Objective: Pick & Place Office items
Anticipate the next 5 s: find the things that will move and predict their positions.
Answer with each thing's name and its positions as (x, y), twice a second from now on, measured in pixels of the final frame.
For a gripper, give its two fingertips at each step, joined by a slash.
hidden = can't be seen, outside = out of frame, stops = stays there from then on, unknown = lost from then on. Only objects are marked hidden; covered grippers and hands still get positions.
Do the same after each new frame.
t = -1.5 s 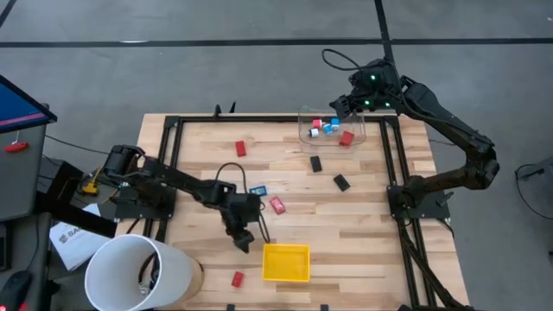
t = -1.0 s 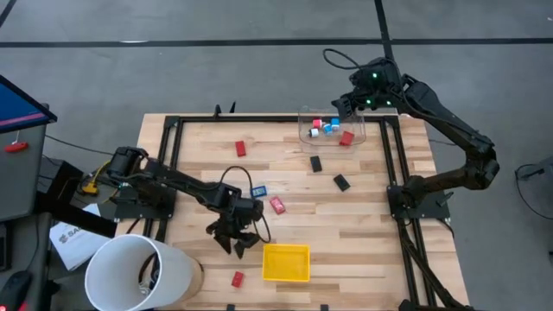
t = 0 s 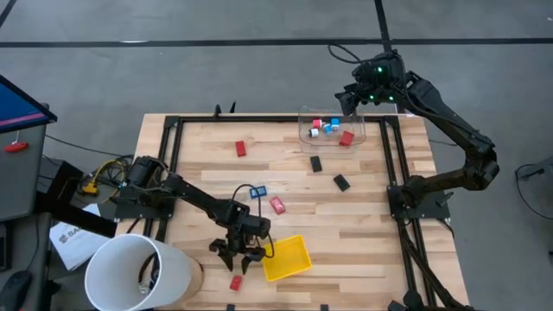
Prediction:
red rectangular stamp: (236, 282) (234, 283) (232, 283) (234, 285) (241, 251) (264, 219) (287, 186) (291, 168) (291, 154) stops
robot's left gripper: (231, 272)/(243, 275) (227, 277)/(239, 281) (224, 280)/(236, 284) (231, 282)/(236, 285) (237, 249)/(242, 252) (251, 209)/(255, 213) (282, 185)/(284, 190) (286, 159)/(288, 164) (286, 155)/(287, 159) stops
robot's right gripper: (335, 95)/(343, 89) (338, 93)/(346, 87) (338, 93)/(346, 87) (338, 93)/(346, 87) (337, 90)/(345, 84) (326, 97)/(329, 90) (321, 112)/(319, 109) (307, 135)/(306, 130) (301, 150)/(298, 143) (298, 156)/(295, 148) (296, 157)/(294, 153)

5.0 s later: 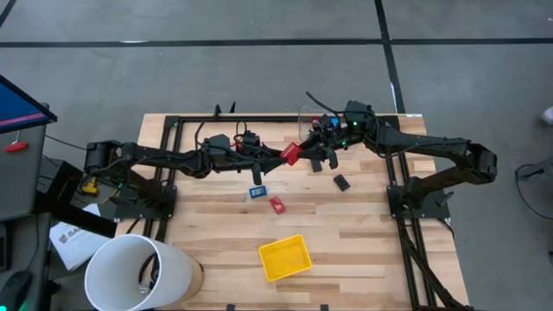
red rectangular stamp: (291, 154) (308, 141) (326, 129) (336, 128) (337, 138) stops
robot's left gripper: (286, 152)/(287, 157) (286, 158)/(288, 167) (271, 174)/(272, 183) (255, 180)/(255, 189) (255, 178)/(255, 187) (256, 178)/(255, 187) (255, 182)/(255, 191) (255, 182)/(255, 191) (255, 189)/(253, 198) (252, 199)/(251, 208) (251, 206)/(248, 216)
robot's right gripper: (296, 157)/(294, 153) (299, 142)/(297, 138) (320, 119)/(322, 118) (338, 130)/(343, 128) (341, 134)/(346, 132) (338, 129)/(343, 128) (342, 127)/(350, 126) (338, 121)/(352, 119) (322, 150)/(334, 143) (322, 196)/(333, 186) (328, 220)/(339, 210)

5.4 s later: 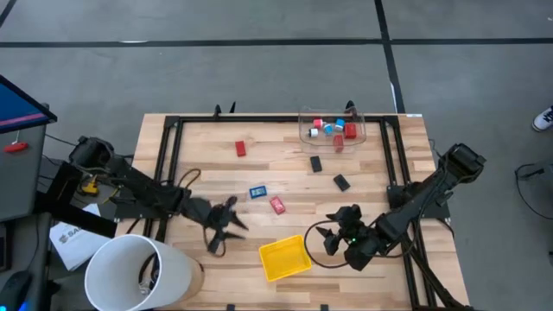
yellow plastic tray: (285, 257) (285, 257) (285, 257) (285, 257) (285, 257) (286, 257) (287, 259) (289, 264) (294, 270) stops
robot's left gripper: (249, 229)/(246, 237) (249, 245)/(249, 245) (255, 252)/(255, 252) (254, 256)/(254, 256) (256, 255)/(256, 255) (260, 250)/(260, 250) (261, 250)/(261, 250) (265, 255)/(265, 255) (263, 249)/(263, 249) stops
robot's right gripper: (317, 227)/(327, 216) (312, 227)/(321, 215) (311, 227)/(320, 216) (311, 227)/(320, 216) (311, 227)/(320, 216) (311, 227)/(320, 216) (311, 227)/(320, 216) (311, 226)/(320, 215) (312, 231)/(320, 219) (334, 262)/(342, 253) (319, 288)/(328, 278)

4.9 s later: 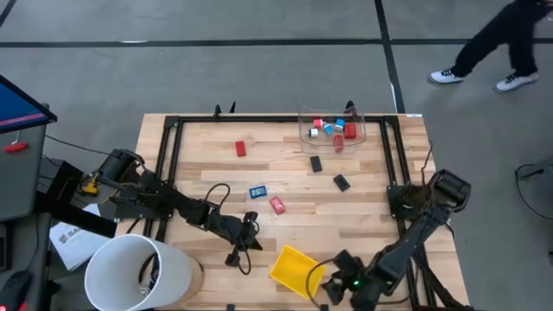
yellow plastic tray: (297, 272) (293, 260) (289, 256) stops
robot's left gripper: (261, 250)/(261, 250) (261, 251)/(261, 251) (261, 251)/(261, 251) (263, 248)/(263, 248) (261, 243)/(261, 243) (262, 246)/(262, 246) (264, 257)/(264, 257) (267, 264)/(267, 264) (264, 263)/(264, 263) (258, 234)/(258, 234) (254, 193)/(253, 206)
robot's right gripper: (323, 285)/(333, 275) (309, 282)/(319, 271) (311, 284)/(320, 272) (312, 275)/(322, 264) (307, 278)/(316, 267) (304, 275)/(313, 263) (304, 271)/(313, 259) (300, 263)/(309, 250) (298, 262)/(307, 249) (301, 255)/(310, 241) (318, 242)/(327, 227)

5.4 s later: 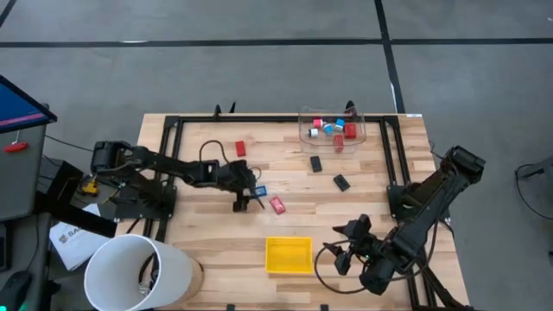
blue rectangular stamp: (257, 192) (258, 192) (263, 204) (272, 226) (291, 241) (290, 245) (289, 248) stops
robot's left gripper: (256, 183)/(256, 199) (257, 187)/(259, 199) (264, 190)/(265, 197) (273, 223)/(271, 232) (292, 237)/(291, 246) (292, 246)/(292, 254) (289, 245)/(290, 254) (289, 247)/(288, 259) (288, 221)/(287, 233) (258, 148)/(265, 154) (239, 147)/(247, 149)
robot's right gripper: (324, 243)/(333, 229) (327, 248)/(335, 233) (328, 248)/(336, 233) (329, 244)/(338, 229) (329, 244)/(338, 229) (332, 248)/(340, 233) stops

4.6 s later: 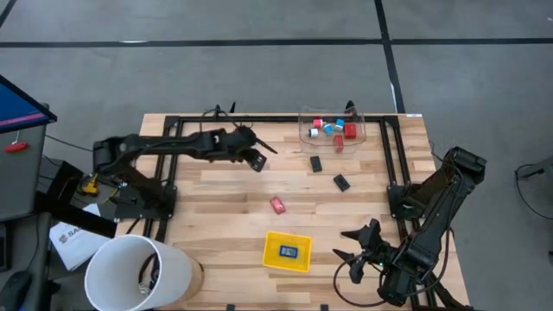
red rectangular stamp: hidden hidden (240, 149) hidden hidden hidden (240, 147) (240, 147) (243, 149) (251, 153) (257, 156)
robot's left gripper: (252, 149)/(259, 154) (238, 147)/(246, 149) (238, 148)/(249, 150) (237, 155)/(249, 157) (238, 154)/(249, 154) (238, 150)/(249, 150) (236, 144)/(247, 143) (234, 151)/(245, 150) (234, 152)/(245, 152) (236, 152)/(243, 152) (254, 171)/(260, 175)
robot's right gripper: (333, 249)/(341, 233) (334, 248)/(342, 233) (336, 250)/(344, 234) (337, 251)/(344, 235) (337, 253)/(344, 236) (343, 256)/(350, 239) stops

